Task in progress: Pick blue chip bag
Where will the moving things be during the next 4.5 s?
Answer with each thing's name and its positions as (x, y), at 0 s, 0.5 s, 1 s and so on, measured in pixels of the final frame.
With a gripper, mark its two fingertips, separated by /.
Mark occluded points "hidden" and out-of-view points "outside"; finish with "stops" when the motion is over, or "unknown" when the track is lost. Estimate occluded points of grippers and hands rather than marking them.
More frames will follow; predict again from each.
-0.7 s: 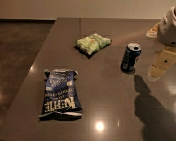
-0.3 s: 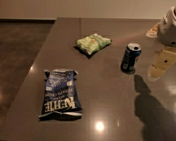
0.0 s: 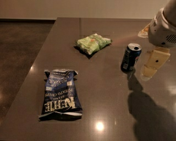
blue Kettle chip bag: (61, 94) (61, 94) (61, 94) (61, 94) (61, 94) (59, 95) (54, 95) (61, 83) (67, 70) (71, 62)
robot gripper: (139, 35)/(145, 79) (119, 35)/(127, 76) (96, 38)/(109, 75) (74, 47)/(95, 81) (62, 62)/(88, 92) (57, 74)/(81, 97) (59, 85)/(69, 94) (69, 73)/(76, 81) (78, 62)/(83, 68) (84, 55)/(87, 59)

